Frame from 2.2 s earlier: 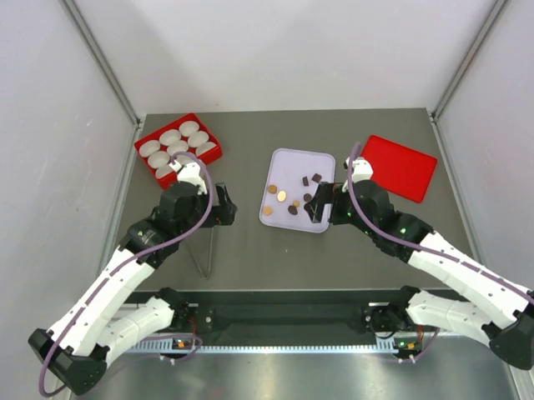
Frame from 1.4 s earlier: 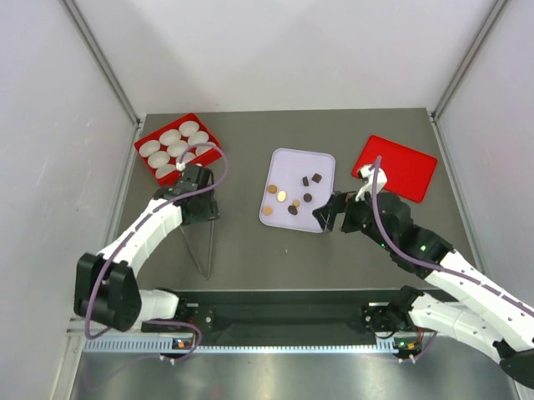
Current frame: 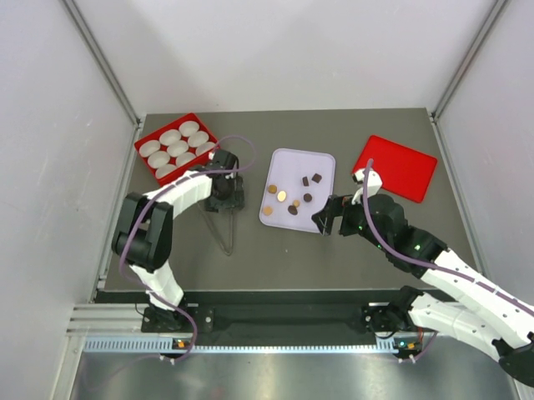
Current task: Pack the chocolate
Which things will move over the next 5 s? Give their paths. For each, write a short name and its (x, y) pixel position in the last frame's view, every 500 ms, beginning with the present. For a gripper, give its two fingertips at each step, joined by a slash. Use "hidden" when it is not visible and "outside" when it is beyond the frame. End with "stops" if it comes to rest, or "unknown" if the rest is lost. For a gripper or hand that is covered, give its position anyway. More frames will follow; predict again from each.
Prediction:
metal tongs: (222, 220) (222, 220) (222, 220) (221, 219) (219, 216) (216, 212) (228, 189) (251, 191) (270, 194) (285, 197) (288, 197)
robot's left gripper: (219, 211)/(240, 208) (201, 224)/(228, 215) (207, 234)/(233, 227) (209, 231)/(232, 224) (208, 226)/(231, 219) (208, 221)/(224, 218) (220, 192)/(234, 191) (244, 199)/(258, 201) (264, 195)/(275, 197) (278, 200)/(290, 203) (282, 201)/(293, 203)
robot's right gripper: (314, 215)/(341, 210) (314, 216)/(341, 211) (313, 216)/(340, 210) (313, 216)/(340, 211) (312, 216)/(339, 211) (315, 215)/(341, 209) (319, 217)/(346, 212) (326, 215)/(354, 211) (337, 208)/(368, 206) (340, 205)/(371, 204) (341, 205)/(372, 203)

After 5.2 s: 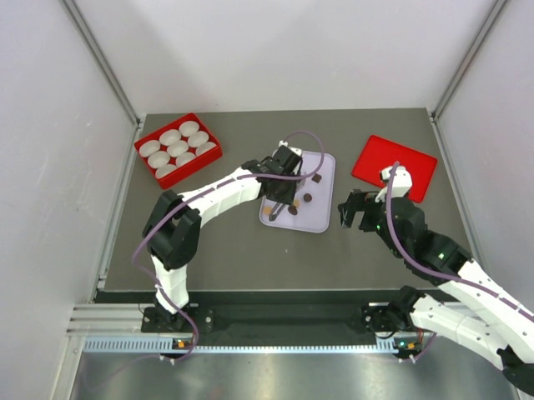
metal tongs: (289, 198) (285, 181) (225, 137) (198, 139) (195, 140) (192, 142) (189, 143) (202, 146) (252, 171) (265, 190) (267, 200)
dark rectangular chocolate: (304, 181) hidden hidden hidden hidden hidden hidden hidden (186, 133) stops
robot's left gripper: (283, 200)/(291, 202) (279, 187)/(286, 188) (226, 138)/(233, 138) (197, 142)/(203, 140) (185, 142)/(191, 140) (186, 150)/(192, 148) (185, 147)/(193, 144) (198, 149)/(207, 147) (244, 171)/(255, 172) (258, 195)/(270, 197) (258, 203)/(270, 206)
robot's right gripper: (341, 205)/(373, 203) (340, 205)/(371, 203) (338, 206)/(369, 204) (335, 205)/(366, 203) (330, 206)/(361, 202) (326, 204)/(357, 201) (326, 204)/(356, 201) (329, 204)/(360, 201) (334, 208)/(365, 205) stops

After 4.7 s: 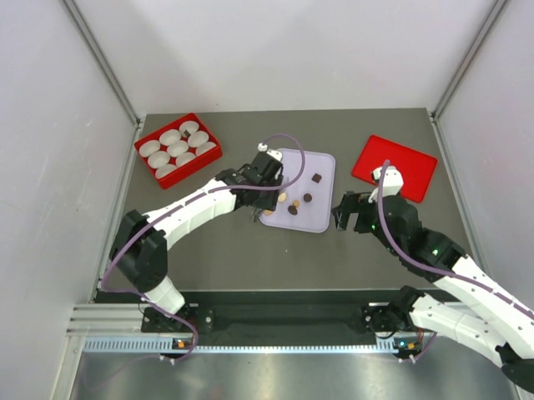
metal tongs: (270, 198) (265, 201) (263, 206) (263, 210) (265, 203) (270, 188) (226, 167) (190, 156) (181, 150) (175, 149) (172, 149)
robot's left gripper: (261, 202)/(273, 205) (255, 202)/(268, 204) (254, 208)/(267, 211) (257, 211)/(269, 214) (261, 211)/(269, 213) (266, 186)/(274, 188) (221, 172)/(229, 171) (187, 160)/(194, 157) (175, 154)/(183, 151) (172, 154)/(179, 151) (168, 152)/(176, 149)

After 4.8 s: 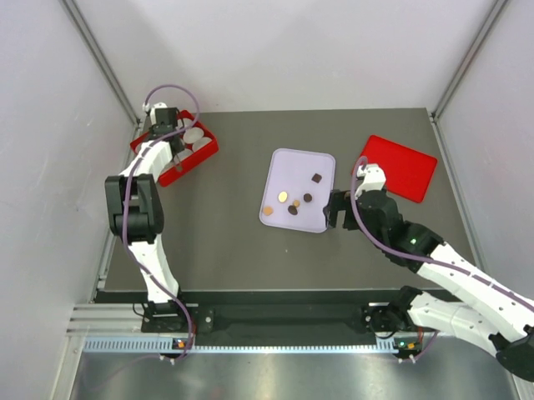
metal tongs: (172, 149) (174, 149) (175, 148) (184, 156) (196, 161) (228, 170) (256, 199) (266, 212) (267, 213) (267, 209) (232, 177)
robot's left gripper: (167, 151)/(174, 149) (166, 150)/(176, 147) (175, 152)/(186, 149) (188, 162)/(199, 159) (195, 168)/(206, 165) (224, 170)/(235, 170) (258, 200)/(270, 204) (257, 212)/(269, 217) (258, 220)/(270, 224) (258, 212)/(267, 215) (235, 175)/(243, 175)
robot's right gripper: (326, 208)/(356, 205) (326, 208)/(356, 204) (329, 206)/(360, 202) (336, 209)/(367, 207) (338, 212)/(369, 210) stops

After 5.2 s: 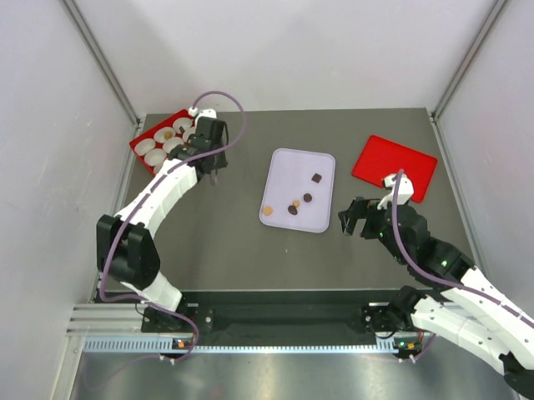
metal tongs: (213, 159) (185, 150) (165, 148) (156, 150) (155, 152) (155, 153) (154, 153) (153, 153) (153, 155) (153, 155) (195, 168)
robot's left gripper: (211, 162)/(219, 161) (188, 158)/(195, 155) (162, 151)/(168, 147) (153, 155)/(160, 152) (151, 157)/(158, 153) (151, 158)/(159, 154) (149, 157)/(157, 153) (148, 161)/(156, 157) (148, 163)/(156, 159) (149, 163)/(160, 158) (184, 152)/(193, 149)
robot's right gripper: (341, 212)/(371, 211) (339, 213)/(370, 211) (336, 213)/(367, 210) stops

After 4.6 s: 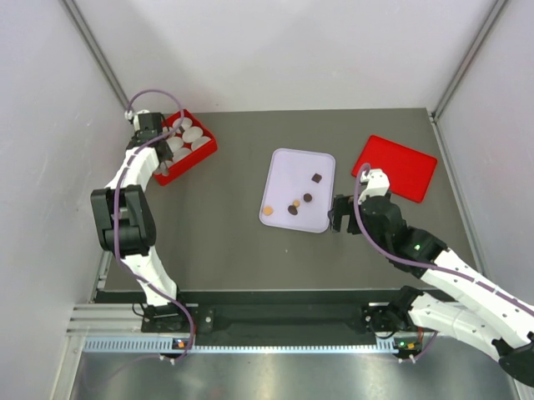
metal tongs: (154, 154) (212, 173) (264, 194) (285, 209) (287, 203) (270, 183) (213, 152) (193, 143) (192, 145) (192, 146) (201, 147)
robot's left gripper: (153, 161)/(163, 157) (204, 161)/(214, 158) (261, 194)/(272, 197) (282, 212)/(293, 217) (288, 214)/(295, 217) (271, 182)/(278, 184) (202, 152)/(209, 151) (190, 147)/(196, 145) (187, 147)/(195, 145) (188, 150)/(197, 148) (192, 148)/(202, 146)
robot's right gripper: (331, 212)/(361, 208) (334, 213)/(365, 209) (340, 213)/(371, 209) (345, 212)/(377, 209) (345, 212)/(378, 208) (346, 212)/(379, 208) (341, 212)/(373, 208) (338, 211)/(369, 207) stops

